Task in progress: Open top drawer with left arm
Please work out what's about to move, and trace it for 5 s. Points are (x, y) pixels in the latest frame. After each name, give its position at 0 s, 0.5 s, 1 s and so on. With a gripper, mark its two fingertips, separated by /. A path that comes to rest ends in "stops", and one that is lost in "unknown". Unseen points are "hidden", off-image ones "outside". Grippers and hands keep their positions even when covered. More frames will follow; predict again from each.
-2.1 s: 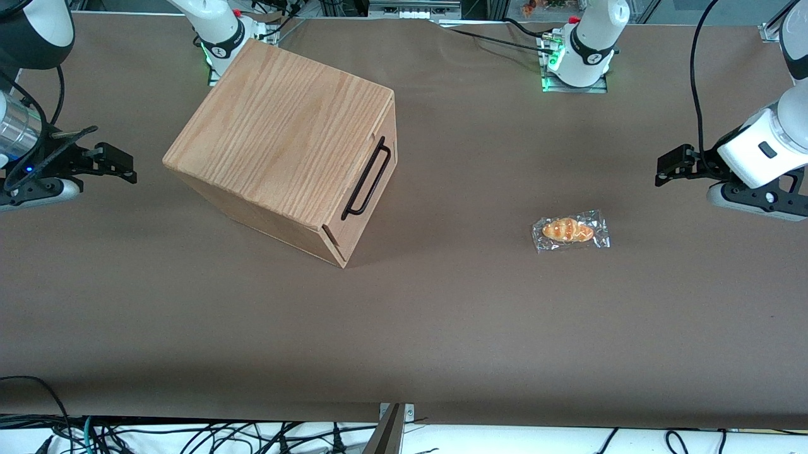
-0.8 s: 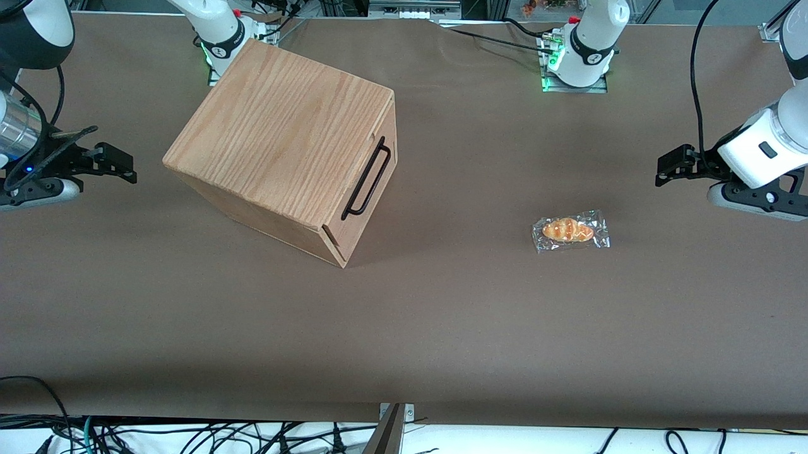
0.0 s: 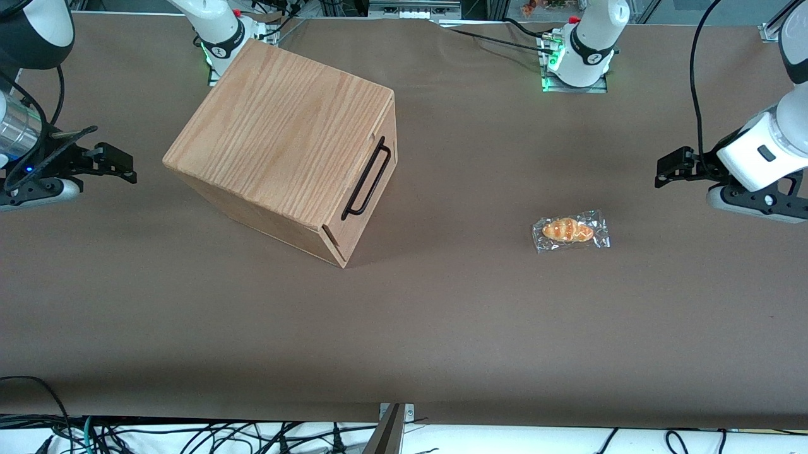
wooden top drawer with black handle: (306, 156) (306, 156) (306, 156) (306, 156) (306, 156) (306, 156) (306, 156) (323, 163) (342, 171) (357, 178) (359, 178)
gripper: (658, 183)/(708, 193) (627, 189)/(672, 201) (519, 184)/(554, 200) (424, 189)/(460, 203) (383, 184)/(416, 197) (365, 170)/(399, 184) (368, 181)/(401, 193) (376, 190)/(409, 202) (398, 211)/(432, 221) (409, 217)/(443, 226) (411, 220)/(445, 229)

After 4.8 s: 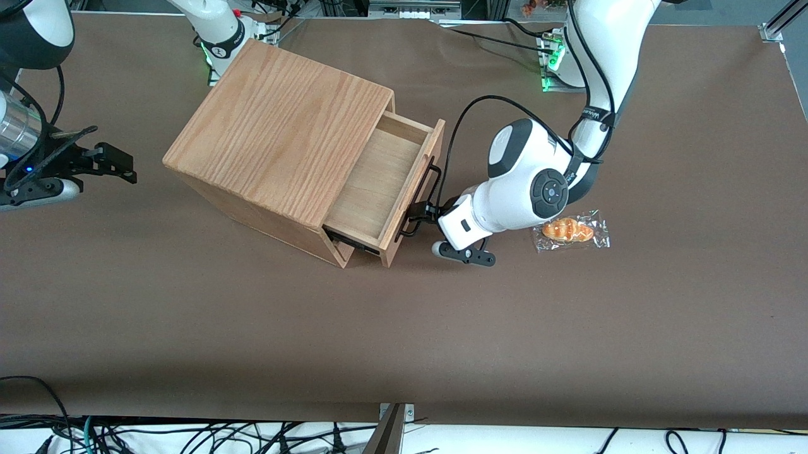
wooden top drawer with black handle: (359, 178) (359, 178) (369, 182) stops
gripper: (410, 219)/(444, 228) (412, 220)/(446, 229) (421, 226)/(455, 235) (427, 228)/(462, 235) (428, 219)/(465, 225) (511, 246)/(547, 246) (604, 254)/(642, 258) (657, 232)/(702, 238) (679, 159)/(733, 168) (674, 148)/(727, 157) (673, 149)/(725, 159)

